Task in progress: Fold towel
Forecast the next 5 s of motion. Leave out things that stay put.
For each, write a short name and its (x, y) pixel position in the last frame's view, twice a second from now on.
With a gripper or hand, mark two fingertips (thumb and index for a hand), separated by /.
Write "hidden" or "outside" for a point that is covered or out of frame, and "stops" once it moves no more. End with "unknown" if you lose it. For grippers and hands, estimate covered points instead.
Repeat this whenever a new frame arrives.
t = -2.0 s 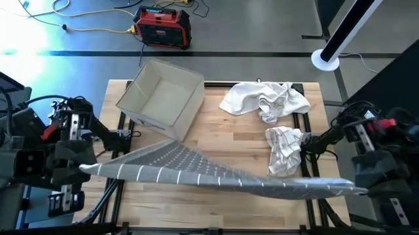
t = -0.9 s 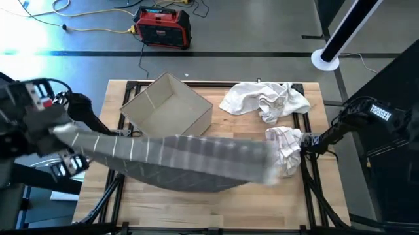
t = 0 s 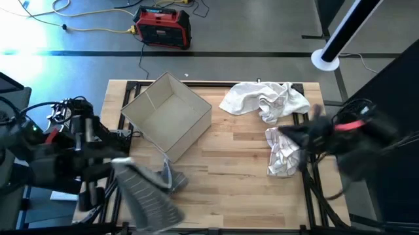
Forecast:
grey checked towel: (149, 195) (158, 188) (161, 189) (164, 191) (166, 188) (163, 181) stops
beige fabric box: (168, 115) (168, 115) (168, 115) (168, 115) (165, 110) (174, 102) (170, 102) (167, 90) (169, 76) (171, 83) (168, 86)
left gripper: (123, 164)/(127, 157) (136, 180)/(136, 176) (141, 185)/(142, 182) (147, 191)/(147, 188) (146, 193)/(147, 189) (144, 199)/(145, 196) (146, 200)/(147, 197) stops
right gripper: (278, 130)/(278, 127) (232, 134)/(232, 131) (214, 131)/(213, 125) (197, 128)/(194, 119) (189, 119)/(189, 114) (196, 95)/(196, 87) (193, 104)/(192, 98) (192, 102)/(191, 97) (195, 95)/(194, 91) (201, 98)/(199, 92) (209, 90)/(207, 82)

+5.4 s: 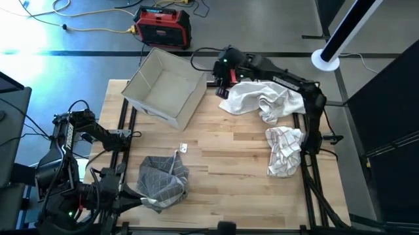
grey checked towel: (163, 182) (163, 182) (163, 182) (164, 181) (172, 170) (201, 164) (217, 171) stops
left gripper: (147, 200)/(148, 197) (149, 199)/(150, 196) (149, 198)/(150, 195) (158, 186)/(159, 183) (194, 157)/(195, 153) (235, 137)/(235, 134) (226, 145)/(227, 141) (204, 150)/(204, 144) (192, 146)/(190, 139) (184, 149)/(182, 144) (181, 151)/(180, 147)
right gripper: (215, 84)/(214, 73) (202, 76)/(200, 68) (194, 68)/(193, 61) (215, 67)/(214, 58) (253, 75)/(254, 63) (302, 81)/(302, 74) (311, 103)/(311, 99) (288, 122)/(288, 118) (273, 149)/(274, 142) (264, 177)/(261, 166) (261, 179)/(257, 169)
human hand: outside (217, 229)/(219, 219) (207, 214)/(209, 204) outside outside outside outside outside outside outside outside

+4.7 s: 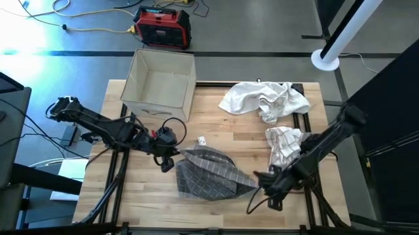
grey checked towel: (214, 174) (214, 171) (215, 167) (214, 162) (213, 149) (212, 137) (214, 162) (215, 153) (211, 119) (207, 137) (213, 176)
left gripper: (183, 153)/(181, 148) (180, 150)/(179, 146) (177, 148)/(176, 144) (172, 144)/(171, 140) (156, 134)/(156, 130) (141, 125)/(141, 120) (111, 147)/(113, 139) (118, 113)/(118, 106) (112, 74)/(111, 67) (117, 130)/(119, 124) (137, 195)/(140, 191)
right gripper: (260, 184)/(254, 172) (262, 175)/(258, 166) (265, 166)/(262, 160) (268, 156)/(267, 152) (274, 140)/(275, 136) (280, 125)/(282, 120) (317, 154)/(315, 147) (315, 106)/(317, 99) (316, 76)/(318, 70) (306, 110)/(308, 104) (295, 167)/(294, 162)

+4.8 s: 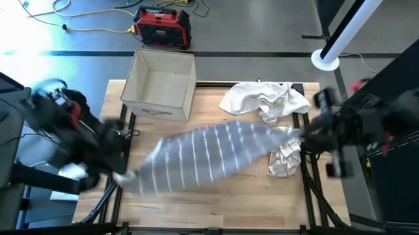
grey checked towel: (204, 157) (218, 195) (223, 196) (226, 177) (226, 164) (222, 156) (218, 145) (232, 137) (221, 130) (231, 133) (237, 146)
left gripper: (122, 178)/(126, 173) (112, 209)/(118, 204) (125, 178)/(129, 173) (161, 123)/(163, 119) (174, 104)/(175, 101) (170, 104)/(170, 101) (150, 92)/(151, 89) (153, 87)/(153, 84) (139, 80)/(140, 78) (137, 83)/(138, 80) (156, 108)/(156, 105)
right gripper: (299, 138)/(300, 133) (317, 174)/(314, 168) (314, 150)/(313, 145) (294, 113)/(296, 109) (286, 102)/(288, 99) (280, 101)/(282, 98) (280, 93)/(282, 89) (291, 85)/(294, 74) (283, 88)/(286, 83) (284, 91)/(287, 84) (261, 105)/(263, 101)

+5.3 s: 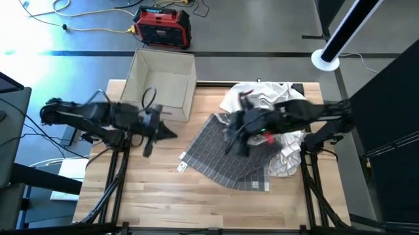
grey checked towel: (232, 151) (223, 154) (223, 157) (228, 163) (229, 170) (229, 170) (227, 170) (218, 167) (215, 152) (214, 147) (207, 151)
left gripper: (177, 138)/(177, 135) (184, 150)/(185, 148) (198, 157)/(200, 154) (216, 152)/(217, 146) (223, 145)/(221, 134) (220, 142)/(217, 132) (210, 138)/(208, 133) (185, 133)/(185, 129) (162, 111)/(161, 108) (153, 104)/(152, 101) (131, 111)/(130, 105)
right gripper: (227, 133)/(227, 128) (238, 156)/(239, 151) (261, 182)/(262, 178) (281, 199)/(283, 196) (289, 205)/(290, 201) (289, 202)/(291, 198) (287, 193)/(288, 190) (276, 159)/(277, 155) (278, 116)/(279, 113) (277, 112)/(279, 108) (291, 129)/(293, 124)

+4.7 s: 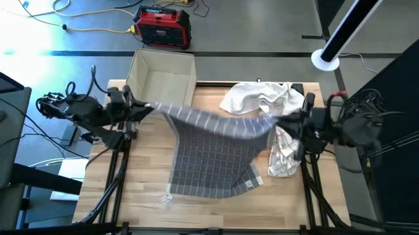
grey checked towel: (213, 149) (203, 151) (219, 169) (222, 172) (215, 160) (209, 153) (206, 153) (207, 159) (206, 161) (207, 170) (207, 179)
left gripper: (153, 109)/(152, 105) (116, 113)/(115, 105) (111, 131)/(115, 122) (112, 139)/(114, 131) (127, 117)/(127, 111) (138, 111)/(139, 106) (157, 115)/(157, 111) (170, 117)/(170, 114) (162, 111)/(163, 108) (159, 135)/(161, 132) (156, 159)/(158, 156)
right gripper: (274, 122)/(276, 117) (302, 133)/(304, 128) (344, 168)/(341, 159) (342, 154)/(342, 146) (307, 108)/(310, 103) (290, 107)/(293, 103) (277, 111)/(279, 107) (271, 120)/(273, 117) (266, 137)/(267, 133) (258, 165)/(258, 157) (251, 193)/(249, 182)

